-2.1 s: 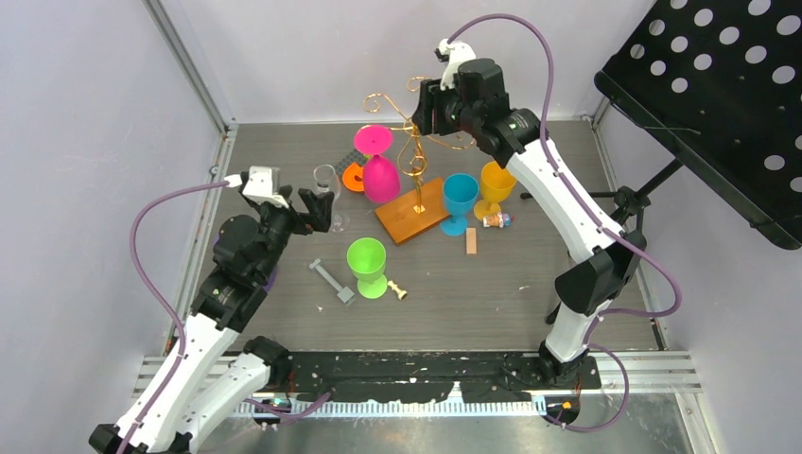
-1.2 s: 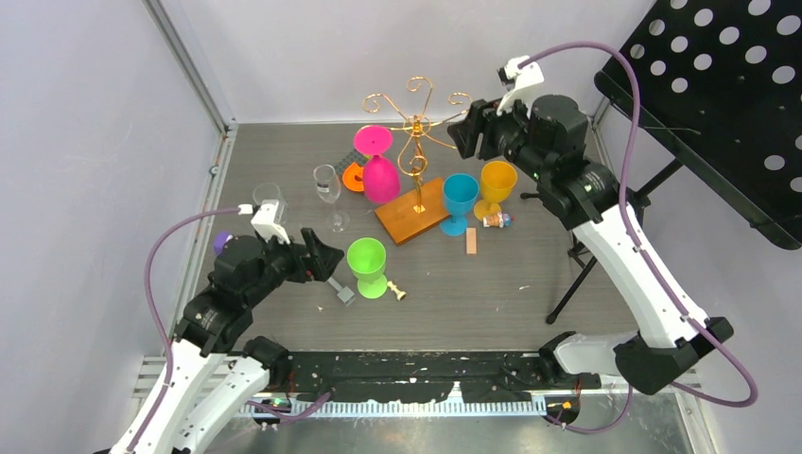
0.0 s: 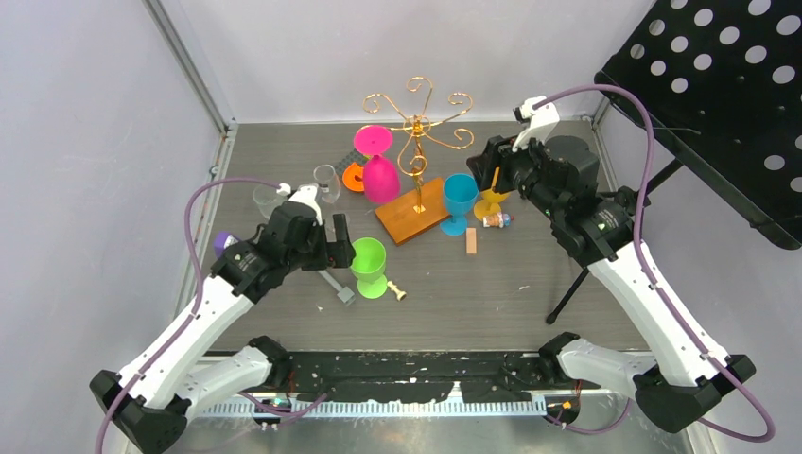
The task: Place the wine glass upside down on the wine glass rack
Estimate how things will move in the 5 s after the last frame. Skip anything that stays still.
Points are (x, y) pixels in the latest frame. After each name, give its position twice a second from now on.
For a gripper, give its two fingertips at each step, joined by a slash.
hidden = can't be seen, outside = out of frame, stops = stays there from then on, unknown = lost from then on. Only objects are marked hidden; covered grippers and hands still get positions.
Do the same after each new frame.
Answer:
green plastic wine glass: (367, 266) (367, 266) (367, 266) (367, 266) (367, 266) (367, 269) (364, 265) (364, 253) (364, 242) (367, 241) (375, 243)
robot's left gripper: (317, 253)/(354, 251) (330, 252)/(366, 253) (331, 254)/(367, 257) (335, 254)/(360, 257) (344, 256)/(355, 257) (349, 257)/(354, 258) (348, 256)/(349, 256) (337, 243)/(338, 243) (336, 229)/(336, 229) (341, 233)/(342, 233) (343, 234)/(345, 235)
robot's right gripper: (470, 160)/(493, 154) (471, 163)/(494, 157) (478, 164)/(501, 158) (480, 166)/(504, 160) (481, 168)/(505, 162) (482, 170)/(506, 164) (489, 171)/(513, 165) (481, 187)/(502, 180) (423, 232)/(439, 229) (412, 228)/(424, 226) (414, 232)/(416, 231)

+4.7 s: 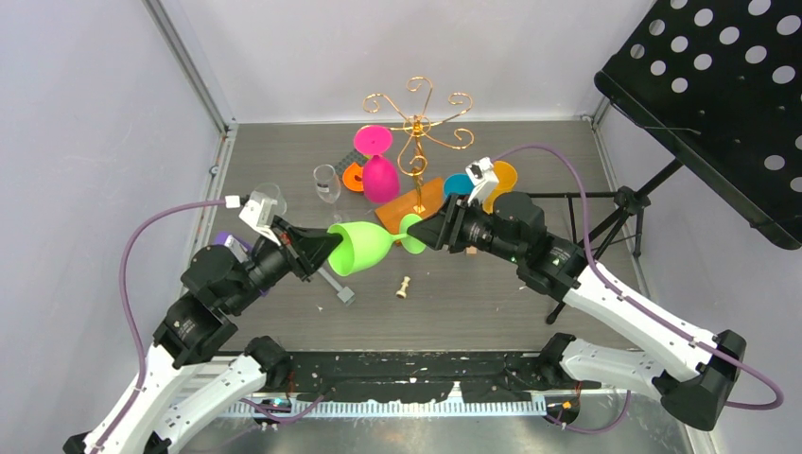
green plastic wine glass: (370, 243) (378, 242) (406, 247) (418, 282) (413, 323) (406, 327) (426, 323) (414, 311) (411, 299) (415, 303) (419, 297)
robot's left gripper: (343, 233)/(343, 233) (340, 232)/(349, 238) (334, 232)/(350, 244) (353, 237)/(365, 254) (370, 236)/(377, 258) (389, 249)/(393, 266) (397, 266)/(397, 267) (379, 258)/(380, 259) (382, 251)/(382, 252) (393, 259)/(393, 260) (398, 253)/(398, 254)
robot's right gripper: (410, 229)/(420, 229) (422, 228)/(422, 228) (455, 218)/(456, 218) (443, 234)/(444, 233) (415, 264)/(415, 262) (404, 266)/(404, 264) (404, 269)/(402, 256) (432, 267)/(438, 237) (412, 268)/(420, 252) (410, 266)/(416, 250) (402, 274)/(405, 264)

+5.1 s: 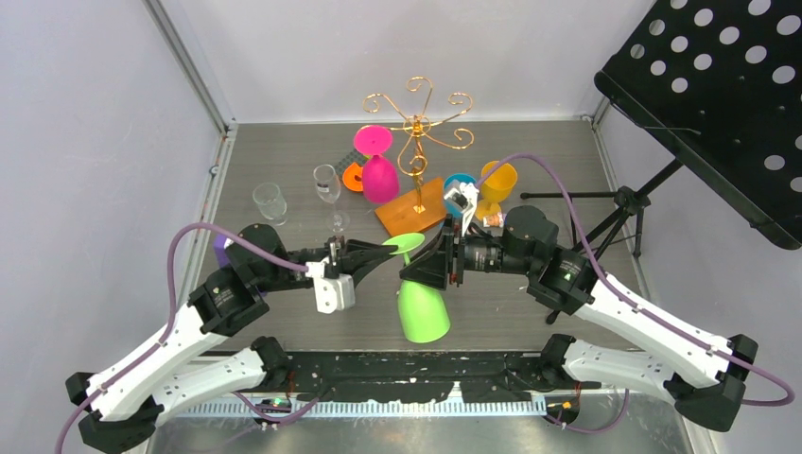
green plastic wine glass: (420, 296) (419, 297) (431, 286) (462, 247) (490, 204) (495, 206) (496, 207) stops
pink plastic wine glass: (378, 166) (378, 166) (378, 166) (378, 166) (378, 166) (378, 166) (378, 166) (378, 166) (378, 165) (375, 165) (362, 169)
robot's left gripper: (398, 252)/(398, 253) (397, 250)/(397, 252) (383, 225)/(392, 256) (375, 214)/(391, 244) (391, 198)/(409, 208) (395, 177)/(410, 175) (398, 177)/(411, 169) (408, 175)/(416, 167) (412, 166)/(415, 162) (409, 161)/(410, 161) (396, 167)/(397, 166)
robot's right gripper: (401, 274)/(404, 266) (402, 268)/(402, 266) (417, 260)/(418, 258) (460, 215)/(463, 214) (488, 178)/(491, 177) (496, 179)/(499, 178) (497, 180)/(500, 179) stops

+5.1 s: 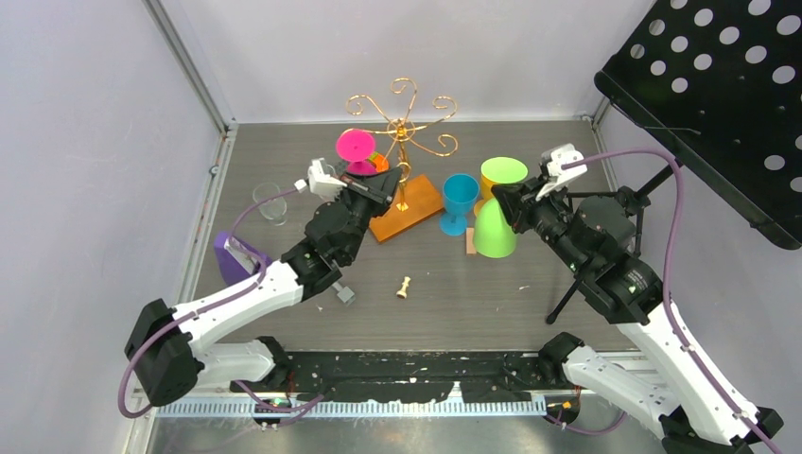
green plastic wine glass: (496, 213) (494, 213) (483, 202) (466, 181) (461, 176) (451, 176) (445, 173) (440, 173) (435, 174) (427, 180) (429, 188)
pink plastic wine glass: (361, 169) (349, 175) stops
gold wire rack with wooden base: (402, 168) (392, 174) (392, 178) (392, 179) stops
robot's left gripper: (395, 168)/(396, 167) (385, 173)/(386, 172) (387, 180)/(387, 179) (386, 184)/(386, 183) stops
robot's right gripper: (498, 186)/(500, 185) (495, 186)/(497, 185) (481, 177)/(484, 175) (463, 156)/(465, 154) (455, 158)/(457, 156) (444, 160)/(445, 157) (437, 154)/(439, 152) (432, 157)/(433, 155) (426, 159)/(428, 156) (416, 164)/(417, 162) (411, 178)/(411, 176)

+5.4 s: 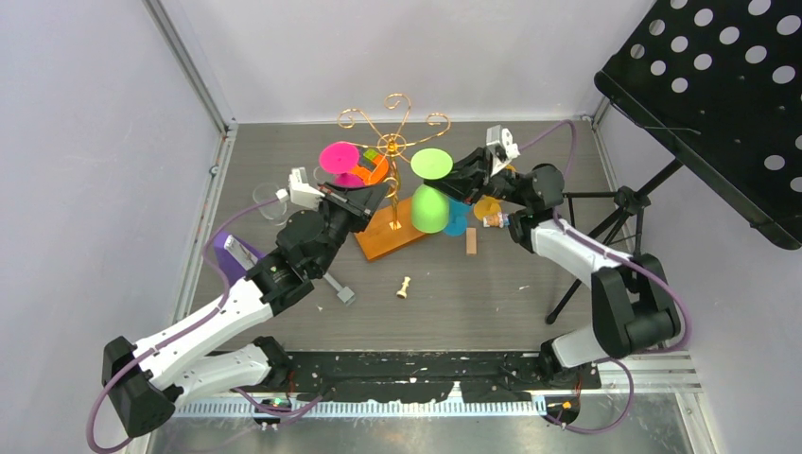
robot's left gripper: (383, 184)/(384, 183) (384, 183)/(385, 182) (385, 184)/(385, 183) (385, 183)/(385, 182) (385, 183)/(386, 182) (385, 183)/(386, 182) (383, 188)/(386, 183) (380, 194)/(384, 186) (375, 205)/(379, 197) (369, 214)/(373, 207) (367, 221)/(373, 214)
robot's right gripper: (424, 178)/(425, 176) (434, 166)/(435, 164) (432, 167)/(437, 160) (434, 174)/(453, 148) (453, 187)/(478, 164) (475, 176)/(500, 176) (470, 190)/(494, 195) (468, 186)/(487, 191) (471, 193)/(480, 195) (478, 197)/(480, 198) (487, 200)/(488, 200)

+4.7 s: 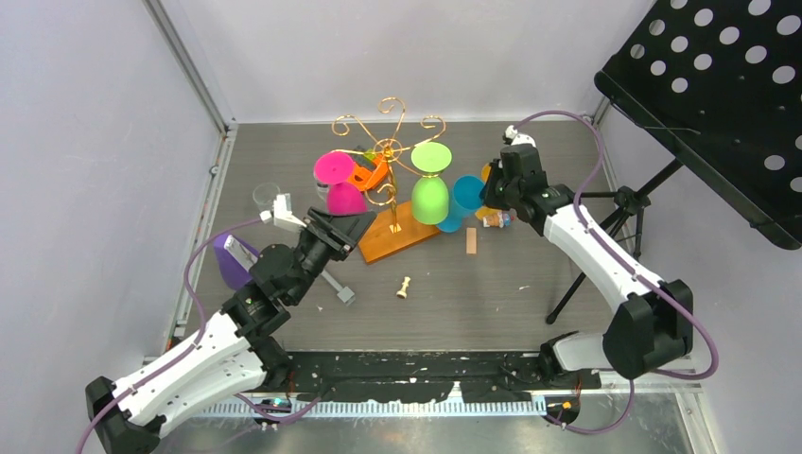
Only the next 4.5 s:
blue plastic wine glass: (462, 202) (470, 214) (471, 244) (460, 264) (453, 263) (450, 264) (429, 279) (412, 294) (406, 308) (411, 316)
robot's left gripper: (367, 217)/(372, 211) (366, 226)/(375, 220) (368, 240)/(379, 237) (381, 257)/(396, 256) (393, 267)/(406, 269) (405, 274)/(405, 274) (381, 285)/(382, 285) (364, 295)/(365, 295) (358, 299)/(359, 299) (365, 292)/(366, 293)
robot's right gripper: (483, 196)/(485, 196) (493, 209)/(494, 209) (500, 235)/(501, 235) (483, 253)/(484, 253) (479, 248)/(479, 247) (478, 249)/(479, 248) (478, 248)/(489, 242) (480, 248)/(492, 242) (474, 261)/(489, 250) (450, 286)/(463, 269)

